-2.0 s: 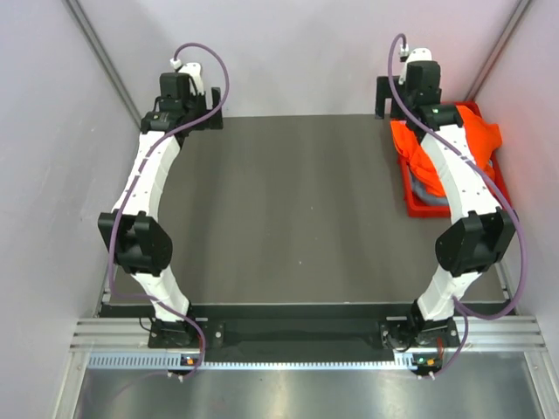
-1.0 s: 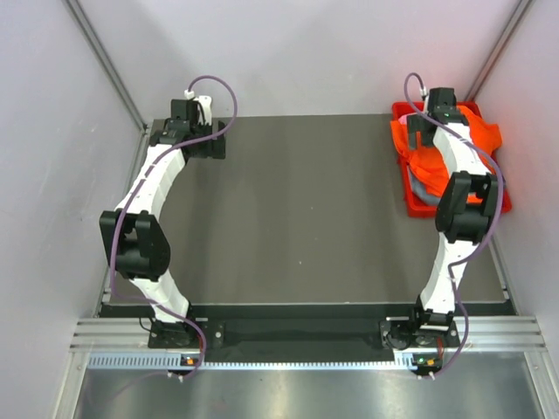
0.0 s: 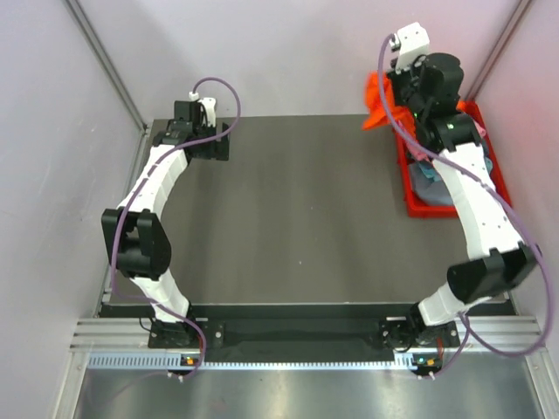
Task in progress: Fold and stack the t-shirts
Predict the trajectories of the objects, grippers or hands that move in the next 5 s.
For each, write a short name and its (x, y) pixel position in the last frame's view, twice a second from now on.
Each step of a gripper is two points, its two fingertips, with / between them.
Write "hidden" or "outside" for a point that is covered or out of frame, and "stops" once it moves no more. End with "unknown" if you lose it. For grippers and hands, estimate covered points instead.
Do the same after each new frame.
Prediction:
orange t-shirt: (409, 109) (345, 127) (343, 173) (342, 196) (342, 196) (342, 196) (342, 196) (342, 196) (342, 194) (339, 188) (330, 158)
robot's left gripper: (200, 152)/(228, 154) (198, 153)/(226, 155) (204, 162)/(231, 164) (220, 179)/(244, 181) (222, 187)/(245, 188) stops
robot's right gripper: (400, 76)/(400, 76) (375, 65)/(376, 65) (383, 151)/(407, 146) (325, 150)/(342, 141) (311, 182)/(324, 174) (319, 184)/(334, 175) (328, 178)/(331, 175) (327, 177)/(339, 170) (331, 178)/(334, 176) (331, 147)/(331, 146) (335, 73)/(335, 72)

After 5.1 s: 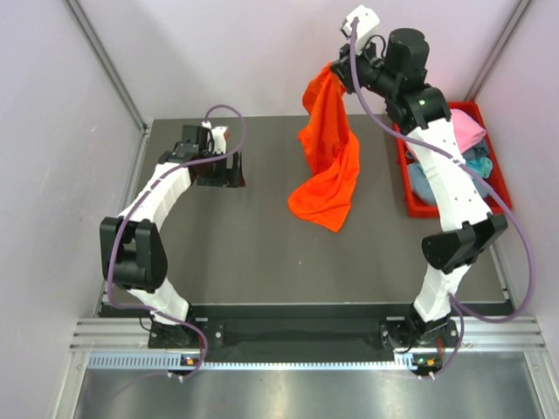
orange t-shirt: (328, 154) (312, 128) (333, 154) (330, 155) (305, 167) (292, 194) (294, 212) stops
robot's left gripper: (221, 184)/(245, 185) (232, 189)/(255, 189) (273, 209)/(292, 207) (283, 203)/(283, 203) (242, 147)/(242, 147) (230, 207)/(252, 210) (221, 197)/(243, 200) (211, 196)/(233, 197) stops
robot's right gripper: (330, 66)/(330, 66) (337, 30)/(337, 29) (351, 55)/(352, 55) (361, 61)/(361, 61) (366, 112)/(366, 112) (343, 187)/(361, 176) (332, 175)/(347, 167) (358, 179)/(372, 176) (354, 192)/(359, 191) stops

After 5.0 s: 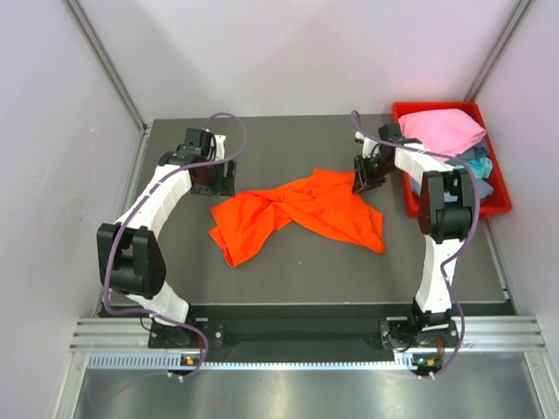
orange t-shirt: (294, 213) (298, 211) (304, 204) (307, 196) (307, 196) (307, 196) (300, 178) (290, 151) (319, 166) (312, 204) (308, 238)
robot's left gripper: (211, 194)/(234, 195) (211, 194)/(234, 195) (214, 197)/(236, 199) (212, 202)/(233, 202) (207, 205)/(226, 204) (218, 207)/(223, 207) (215, 186)/(215, 186) (184, 118)/(184, 118) (162, 148)/(162, 148) (149, 127)/(149, 127) (201, 170)/(201, 170)
robot's right gripper: (354, 192)/(359, 192) (357, 188)/(358, 188) (364, 144)/(364, 144) (364, 135)/(364, 135) (364, 135)/(364, 135) (364, 135)/(364, 135) (367, 129)/(367, 129) (386, 88)/(386, 88) (462, 106)/(463, 106) (494, 85)/(494, 85) (386, 127)/(386, 127)

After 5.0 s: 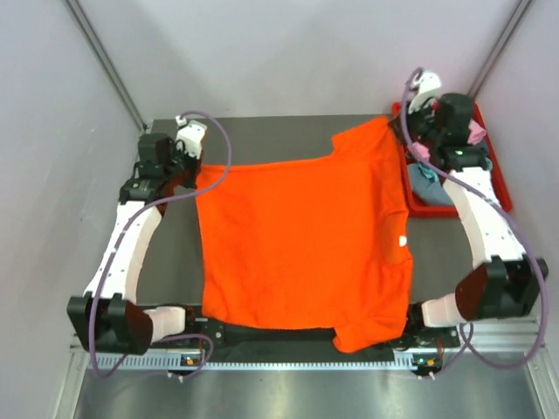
orange t-shirt: (308, 239) (304, 230) (303, 199) (302, 190) (302, 193) (303, 195) (304, 185) (306, 160) (312, 164) (316, 197) (309, 240)
robot's left gripper: (200, 169)/(200, 169) (217, 162)/(217, 162) (213, 146)/(213, 146) (213, 126)/(213, 126) (212, 138)/(212, 138) (218, 150)/(218, 150) (215, 134)/(215, 134) (180, 105)/(180, 105) (150, 117)/(150, 117) (140, 115)/(140, 115) (196, 169)/(196, 169)
robot's right gripper: (389, 122)/(390, 122) (363, 130)/(363, 130) (359, 108)/(359, 108) (364, 109)/(364, 109) (366, 117)/(366, 117) (369, 119)/(369, 119) (376, 92)/(377, 92) (426, 62)/(426, 62) (484, 101)/(484, 101) (501, 95)/(501, 95) (397, 127)/(397, 127)

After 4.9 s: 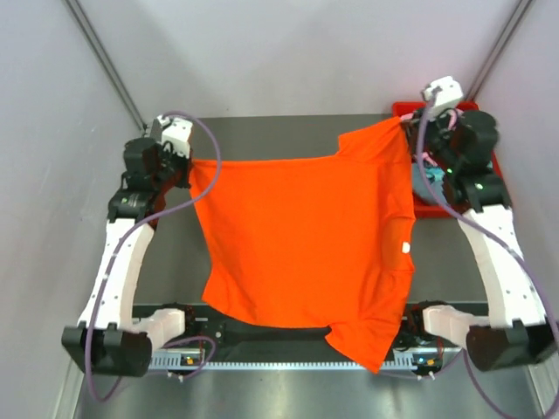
orange t-shirt: (310, 241) (304, 234) (304, 216) (302, 207) (301, 208) (302, 219) (302, 224) stops
robot's left gripper: (192, 164)/(192, 164) (211, 177)/(211, 177) (215, 153)/(215, 153) (214, 151)/(214, 151) (211, 151)/(211, 151) (213, 179)/(213, 179) (214, 190)/(214, 190) (206, 174)/(222, 177) (222, 188)/(234, 188) (219, 197)/(233, 196) (210, 205)/(224, 203)
robot's right gripper: (404, 121)/(405, 121) (371, 137)/(371, 137) (362, 121)/(362, 120) (364, 118)/(364, 118) (372, 127)/(373, 127) (373, 157)/(373, 156) (370, 173)/(370, 173) (361, 150)/(376, 145) (341, 165)/(351, 162) (331, 170)/(341, 166) (333, 170)/(342, 166)

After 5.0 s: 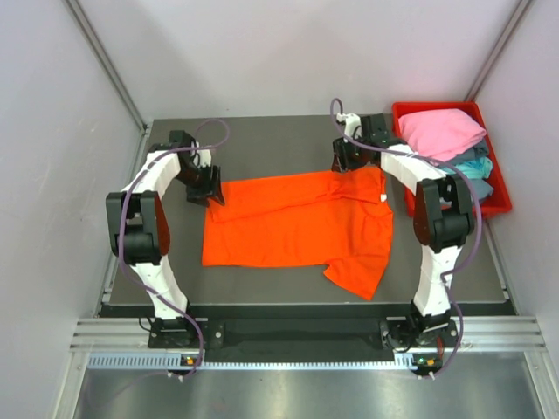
robot's left gripper: (210, 206)/(224, 204) (211, 215)/(222, 214) (216, 217)/(216, 217) (209, 210)/(209, 210) (207, 210)/(214, 209) (207, 209)/(214, 208) (201, 202)/(218, 199) (198, 200)/(216, 197) (199, 204)/(216, 202) stops
robot's right gripper: (332, 169)/(342, 166) (327, 169)/(336, 165) (325, 170)/(334, 166) (323, 172)/(333, 168) (323, 193)/(332, 189) (320, 212)/(329, 206) (328, 180)/(339, 173) (346, 179)/(357, 173) (344, 185)/(354, 180) (340, 187)/(345, 185) (341, 194)/(341, 194)

